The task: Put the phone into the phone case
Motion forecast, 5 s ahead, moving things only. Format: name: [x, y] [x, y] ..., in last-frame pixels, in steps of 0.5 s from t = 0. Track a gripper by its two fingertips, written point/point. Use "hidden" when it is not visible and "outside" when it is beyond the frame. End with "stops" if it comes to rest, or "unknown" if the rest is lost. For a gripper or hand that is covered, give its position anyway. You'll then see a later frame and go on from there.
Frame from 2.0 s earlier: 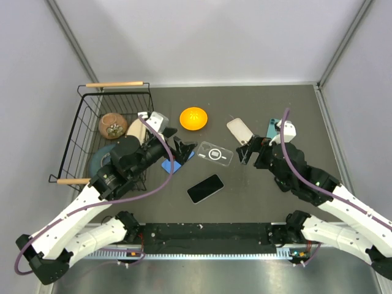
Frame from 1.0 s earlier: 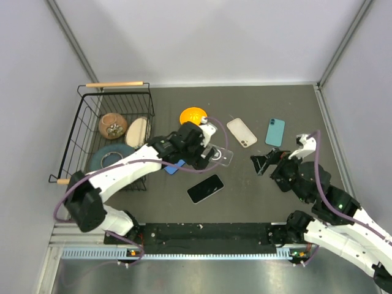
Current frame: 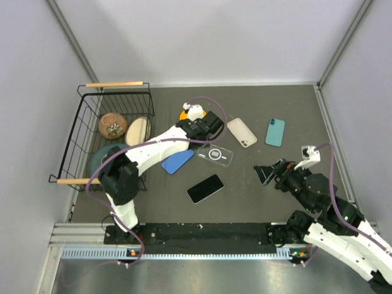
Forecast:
clear phone case: [215, 154] [215, 154] [216, 156] [219, 162] [235, 177] [238, 184] stops
black-screen phone: [205, 189] [205, 189] [205, 189] [205, 189] [205, 189] [205, 189] [205, 189] [205, 189] [208, 188] [218, 184] [233, 181]
robot's left gripper: [189, 144]/[200, 143] [195, 149]/[202, 145] [197, 158]/[203, 154] [206, 155]/[206, 155] [230, 166]/[230, 166] [216, 166]/[234, 174] [202, 175]/[215, 191] [201, 181]/[212, 197] [203, 182]/[211, 194] [211, 178]/[222, 187] [231, 174]/[245, 177]
robot's right gripper: [255, 165]/[271, 165] [258, 166]/[273, 166] [258, 167]/[274, 167] [259, 169]/[274, 169] [260, 169]/[276, 170] [262, 170]/[278, 171] [266, 170]/[281, 171] [267, 170]/[282, 172] [266, 170]/[281, 172] [264, 173]/[278, 175] [263, 173]/[277, 175]

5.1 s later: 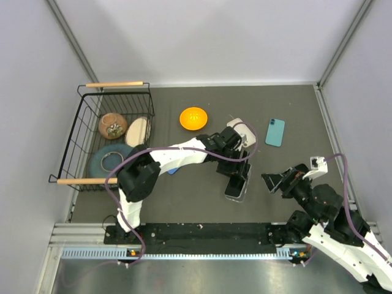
robot's left gripper: [233, 177]/[246, 179] [234, 178]/[248, 179] [235, 177]/[249, 178] [234, 176]/[249, 178] [231, 176]/[248, 178] [225, 169]/[244, 171] [215, 169]/[215, 169] [222, 170]/[222, 170] [223, 175]/[223, 175] [220, 179]/[223, 179] [220, 177]/[227, 177]
robot's right gripper: [263, 173]/[277, 175] [263, 173]/[277, 175] [263, 173]/[277, 175] [263, 173]/[277, 175] [262, 174]/[276, 176] [259, 175]/[273, 177] [260, 183]/[262, 184] [257, 178]/[257, 178] [243, 170]/[243, 170] [244, 173]/[247, 173] [236, 178]/[246, 179]

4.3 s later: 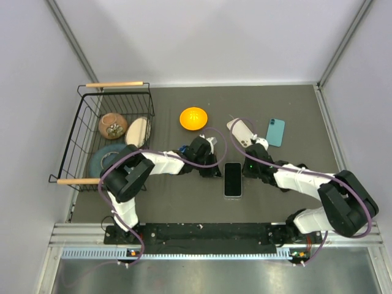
robot's left gripper: [222, 177]/[222, 177] [219, 177]/[225, 177] [222, 177]/[228, 176] [221, 195]/[221, 195] [234, 208]/[234, 208] [237, 207]/[237, 207] [240, 204]/[240, 204] [233, 200]/[239, 203] [218, 179]/[225, 181] [220, 180]/[220, 180] [222, 181]/[222, 181]
robot's right gripper: [243, 171]/[243, 171] [238, 175]/[247, 176] [237, 180]/[244, 180] [243, 152]/[243, 152] [238, 155]/[238, 155] [236, 158]/[236, 158] [237, 163]/[237, 163] [239, 160]/[243, 160] [239, 173]/[249, 175] [231, 176]/[241, 178] [228, 174]/[238, 177]

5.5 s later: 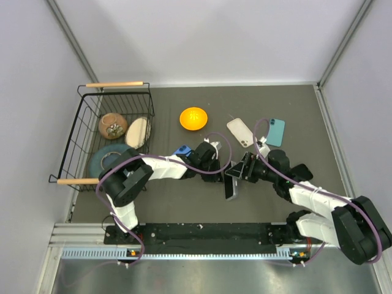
clear phone case: [231, 181] [232, 181] [232, 182] [232, 178] [230, 164] [229, 170] [228, 171] [228, 177] [228, 184] stops
black-screen phone: [231, 181] [232, 181] [232, 182] [232, 178] [230, 164] [229, 170] [228, 171] [228, 177] [228, 184] stops
robot's left gripper: [223, 182]/[223, 182] [224, 182]/[224, 182] [223, 182]/[223, 182] [212, 175]/[221, 175] [218, 170]/[225, 173] [227, 177]/[227, 178] [227, 181]/[227, 182] [225, 183]/[225, 186] [222, 173]/[222, 177] [224, 173]/[224, 173] [221, 172]/[221, 173]
robot's right gripper: [226, 172]/[234, 174] [229, 177]/[233, 178] [233, 178]/[233, 178] [234, 174]/[234, 174] [233, 160]/[233, 160] [232, 166]/[232, 165] [230, 158]/[231, 156] [229, 156]/[229, 156] [228, 166]/[228, 165] stops

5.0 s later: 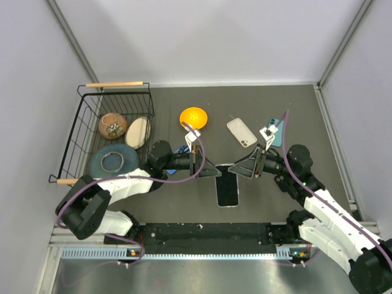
clear phone case: [227, 185] [225, 187] [224, 182] [225, 178] [226, 174] [223, 170] stops
black-screen phone: [227, 185] [225, 187] [224, 182] [225, 178] [226, 174] [223, 170] stops
robot's left gripper: [221, 172]/[221, 173] [220, 173]/[220, 175] [220, 176]/[221, 179] [222, 177]/[222, 178] [222, 170]/[224, 172] [202, 147]/[214, 156] [176, 149]/[194, 157] [175, 146]/[194, 156] [178, 145]/[194, 158] [177, 145]/[191, 159] [174, 148]/[188, 159]
robot's right gripper: [229, 168]/[230, 165] [230, 168]/[230, 168] [229, 163]/[229, 163] [229, 173]/[230, 171] [230, 175]/[230, 175] [227, 172]/[227, 172] [223, 172]/[223, 172] [224, 167]/[234, 171] [238, 165]/[252, 167] [244, 168]/[257, 169] [245, 170]/[259, 171]

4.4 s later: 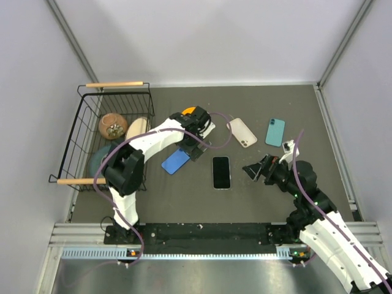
blue phone: [178, 159] [178, 159] [178, 159] [179, 160] [182, 166] [193, 180] [198, 185] stops
robot's left gripper: [178, 145]/[192, 159] [174, 147]/[188, 159] [172, 150]/[187, 160] [175, 154]/[189, 164] [177, 156]/[188, 166] [183, 170]/[189, 174] [185, 173]/[201, 184] [189, 177]/[206, 188] [190, 182]/[206, 191] [191, 183]/[205, 190] [192, 185]/[206, 188]
robot's right gripper: [244, 167]/[257, 168] [245, 170]/[259, 171] [246, 172]/[260, 173] [246, 171]/[261, 173] [246, 171]/[261, 172] [237, 176]/[248, 178] [239, 174]/[249, 176] [241, 174]/[252, 176] [242, 174]/[253, 176] [241, 174]/[251, 176] [227, 183]/[235, 185]

